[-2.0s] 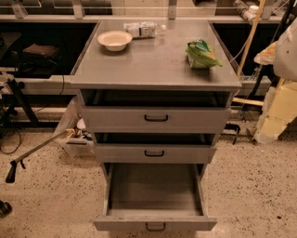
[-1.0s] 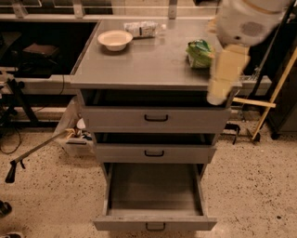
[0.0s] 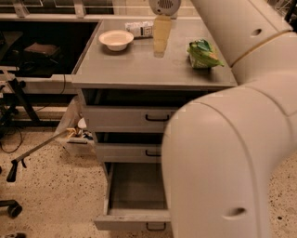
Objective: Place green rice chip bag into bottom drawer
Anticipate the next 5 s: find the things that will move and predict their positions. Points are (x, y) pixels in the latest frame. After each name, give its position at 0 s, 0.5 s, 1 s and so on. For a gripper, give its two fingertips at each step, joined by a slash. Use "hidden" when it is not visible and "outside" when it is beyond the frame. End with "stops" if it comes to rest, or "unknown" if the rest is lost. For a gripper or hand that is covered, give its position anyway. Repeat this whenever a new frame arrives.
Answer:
green rice chip bag: (202, 55) (202, 55) (202, 55) (202, 55) (202, 55) (202, 55) (202, 55) (201, 55) (207, 56) (226, 54) (264, 43)
robot gripper with yellow fingers: (159, 56)/(159, 48) (169, 51)/(169, 44) (177, 52)/(176, 44) (183, 56)/(182, 47) (189, 60)/(187, 50) (187, 68)/(186, 56) (184, 77)/(185, 62) (185, 74)/(186, 63) (193, 70)/(193, 63) (214, 66)/(213, 61) (256, 57)/(252, 53)

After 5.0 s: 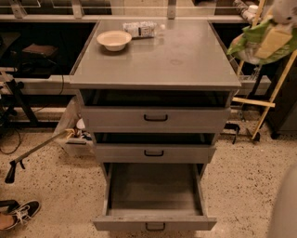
green rice chip bag: (264, 43) (264, 39) (270, 41) (278, 52) (274, 61) (265, 68) (255, 76) (233, 116) (206, 164) (203, 169) (195, 184)
robot gripper with yellow fingers: (256, 57)/(252, 53) (257, 53)/(253, 50) (263, 55)/(259, 52) (271, 65)/(267, 61) (264, 72)/(261, 69) (249, 79)/(247, 74) (233, 86)/(233, 80) (215, 123)/(216, 118) (193, 166)/(194, 162) (191, 171)/(192, 167) (186, 185)/(187, 181)

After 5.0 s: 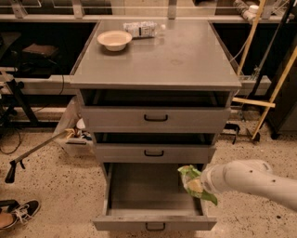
green rice chip bag: (195, 184) (191, 192) (186, 196) (181, 197) (176, 198) (172, 202) (173, 202) (173, 202) (172, 204) stops
robot gripper with yellow fingers: (186, 185)/(187, 181) (182, 193)/(183, 189) (178, 196)/(179, 192) (173, 197)/(174, 194) (169, 198)/(170, 195) (164, 200)/(165, 197) (165, 201)/(166, 197) (165, 201)/(166, 197) (162, 204)/(163, 198) (159, 205)/(162, 198) (161, 200)/(164, 195)

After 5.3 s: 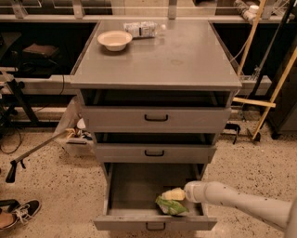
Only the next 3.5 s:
robot gripper with yellow fingers: (163, 197)/(165, 193) (163, 183)/(165, 182) (166, 176)/(168, 177) (167, 171)/(169, 173) (177, 153)/(179, 156) (202, 122)/(203, 126) (214, 101)/(215, 105) (218, 90)/(219, 94)

